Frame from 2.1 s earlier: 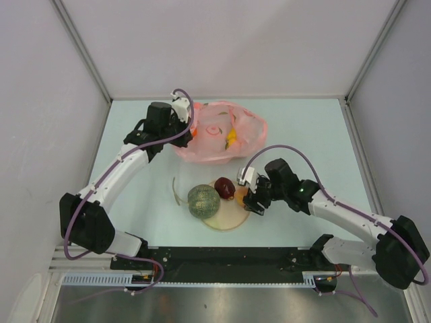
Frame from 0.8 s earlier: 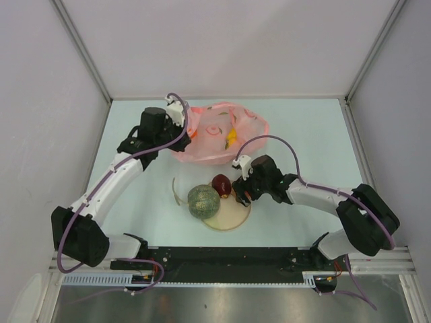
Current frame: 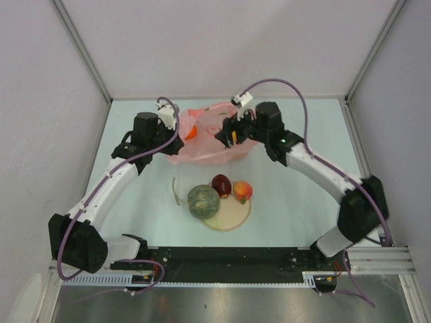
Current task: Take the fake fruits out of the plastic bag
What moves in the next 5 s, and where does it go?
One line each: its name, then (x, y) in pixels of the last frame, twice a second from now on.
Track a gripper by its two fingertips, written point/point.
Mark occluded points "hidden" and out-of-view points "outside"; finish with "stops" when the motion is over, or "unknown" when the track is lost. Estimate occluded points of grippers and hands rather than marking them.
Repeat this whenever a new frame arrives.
pink plastic bag: (213, 135) (205, 140) (204, 134) (206, 129) (204, 135) (202, 137) (201, 137) (204, 136) stops
orange: (189, 133) (193, 134) (188, 139) hidden (190, 133) (195, 129) (193, 138) (219, 171) (238, 199) (244, 204) (242, 208)
yellow mango: (232, 135) hidden hidden hidden hidden (213, 131) stops
yellow-orange peach: (233, 143) (228, 141) hidden (215, 136) hidden (221, 138) stops
robot's left gripper: (183, 144)/(183, 144) (168, 145)/(168, 145) (177, 126)/(177, 126) (170, 113)/(170, 113) (182, 124)/(182, 124) (169, 148)/(169, 148) (168, 150)/(168, 150) (172, 144)/(172, 144) (173, 144)/(173, 144) stops
robot's right gripper: (216, 136)/(228, 126) (195, 136)/(210, 130) (184, 126)/(201, 123) (182, 128)/(198, 127) (171, 135)/(184, 135) (186, 134)/(196, 132) (186, 140)/(195, 132) (212, 164)/(216, 149) (240, 207)/(237, 189) (246, 213)/(241, 197) (245, 216)/(238, 201)

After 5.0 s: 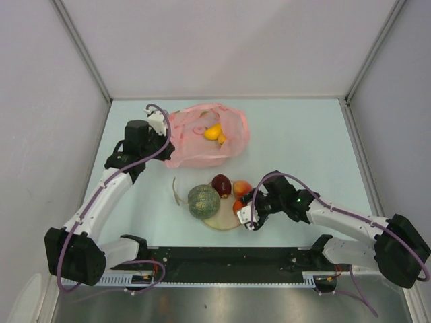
pink plastic bag: (207, 135) (207, 135) (206, 137) (204, 141) (207, 139) (208, 139) (208, 135) (208, 122) (209, 123) (213, 124) (212, 131)
orange: (242, 209) (234, 206) (230, 210) (231, 218) stops
yellow mango: (214, 132) (214, 132) (214, 132) (214, 133) (214, 133) (214, 133) hidden (211, 113) (214, 132) (214, 142) (206, 144)
yellow-orange peach: (223, 138) (223, 138) (223, 138) (223, 138) (223, 138) (223, 138) (225, 134) (224, 121) (220, 127) (212, 121) hidden
robot's left gripper: (174, 148)/(174, 148) (173, 148)/(173, 148) (172, 152)/(172, 152) (176, 161)/(176, 161) (176, 155)/(176, 155) (177, 153)/(177, 153) (175, 152)/(175, 152) (176, 150)/(176, 150) (178, 138)/(178, 138) (179, 134)/(179, 134) (177, 153)/(177, 153)
robot's right gripper: (245, 216)/(238, 201) (248, 220)/(238, 199) (221, 165)/(224, 148) (200, 130)/(205, 121) (217, 132)/(218, 121) (214, 145)/(212, 128) (213, 132)/(213, 123) (206, 114)/(210, 105) (202, 124)/(207, 119) (208, 141)/(216, 135) (207, 144)/(217, 134)

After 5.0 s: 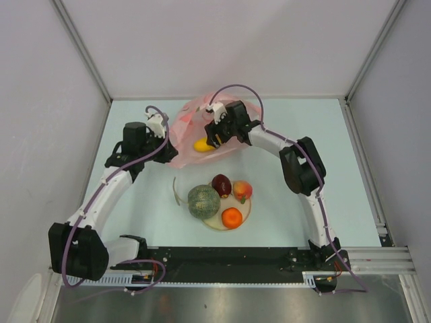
orange: (232, 218) (232, 218) (232, 218) (232, 218) (232, 218) hidden (232, 218) hidden hidden (234, 205) (233, 203)
yellow mango: (206, 144) (208, 145) (208, 141) (206, 140) (208, 186) (218, 221) (221, 239) (216, 240) (219, 228) (222, 228) (221, 223)
robot's left gripper: (177, 152)/(177, 152) (175, 157)/(175, 157) (175, 157)/(175, 157) (179, 143)/(179, 143) (180, 140)/(180, 140) (172, 139)/(172, 139) (173, 148)/(173, 148) (173, 150)/(173, 150) (174, 152)/(174, 152) stops
robot's right gripper: (207, 143)/(217, 133) (203, 150)/(210, 137) (206, 148)/(212, 138) (203, 145)/(208, 130) (212, 200)/(210, 184) (227, 224)/(221, 207) (227, 247)/(216, 233) (223, 244)/(211, 233) (226, 233)/(215, 222) (228, 233)/(217, 221) (230, 232)/(218, 215)

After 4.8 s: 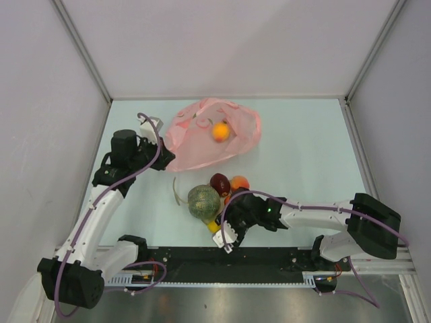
red-orange peach: (239, 185) (239, 184) (239, 184) (242, 176) hidden hidden (289, 140) (289, 139) (275, 171) (259, 204) (255, 203)
orange: (233, 203) (234, 203) (234, 203) (236, 199) (237, 196) stops
robot's left gripper: (174, 155)/(174, 155) (174, 156)/(174, 156) (175, 156)/(175, 156) (174, 156)/(174, 156) (174, 157)/(174, 157) (177, 147)/(177, 147) (180, 141)/(180, 141) (180, 140)/(180, 140) (180, 139)/(180, 139) (177, 143)/(177, 143) (174, 144)/(174, 144)
robot's right gripper: (227, 231)/(217, 218) (228, 235)/(215, 216) (223, 230)/(222, 226) (230, 224)/(230, 224) (224, 205)/(224, 205) (259, 157)/(277, 145) (277, 135)/(295, 129) (281, 139)/(296, 135) (257, 166)/(268, 155) (247, 218)/(253, 202) (245, 211)/(255, 199)

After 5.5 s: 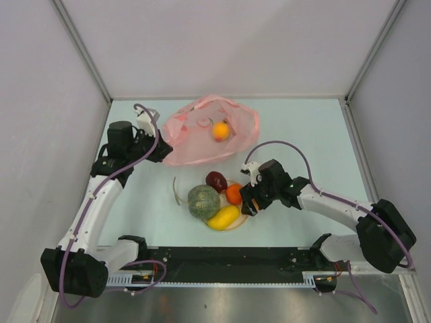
yellow-orange peach: (221, 131) (221, 131) (221, 131) (221, 131) (221, 131) (220, 132) (220, 133) (219, 132) (219, 133) (220, 146) (226, 180)
robot's left gripper: (172, 148)/(172, 148) (172, 150)/(172, 150) (172, 150)/(172, 150) (172, 151)/(172, 151) (172, 151)/(172, 151) (177, 156)/(177, 156) (184, 162)/(184, 162) (184, 164)/(184, 164) (182, 162)/(182, 162) (179, 145)/(179, 145) (176, 133)/(176, 133)
robot's right gripper: (242, 211)/(254, 201) (238, 213)/(253, 202) (241, 212)/(256, 201) (247, 209)/(256, 203) (243, 199)/(257, 187) (219, 136)/(231, 127) (215, 132)/(233, 126) (211, 134)/(229, 128) (209, 134)/(221, 127) (219, 167)/(226, 151) (228, 209)/(228, 191)

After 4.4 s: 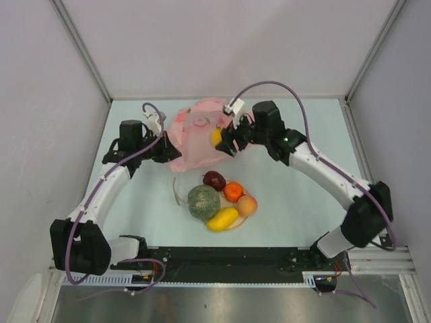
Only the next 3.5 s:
pink plastic bag: (207, 135) (209, 131) (210, 127) (210, 128) (210, 129) (209, 132) (201, 136) (163, 133)
yellow-orange peach: (219, 138) (225, 172) (231, 205) (230, 201) (229, 201) (229, 192) stops
robot's left gripper: (181, 154)/(181, 154) (176, 125)/(176, 125) (174, 134)/(174, 134) (173, 139)/(173, 139) (174, 140)/(174, 140) (173, 149)/(173, 149) (164, 156)/(164, 156) (99, 120)/(125, 118)
robot's right gripper: (217, 146)/(226, 133) (228, 207)/(229, 190) (233, 214)/(233, 197) (231, 208)/(233, 191) (230, 212)/(232, 190) (239, 175)/(253, 157) (258, 148)/(278, 139) (265, 141)/(285, 135)

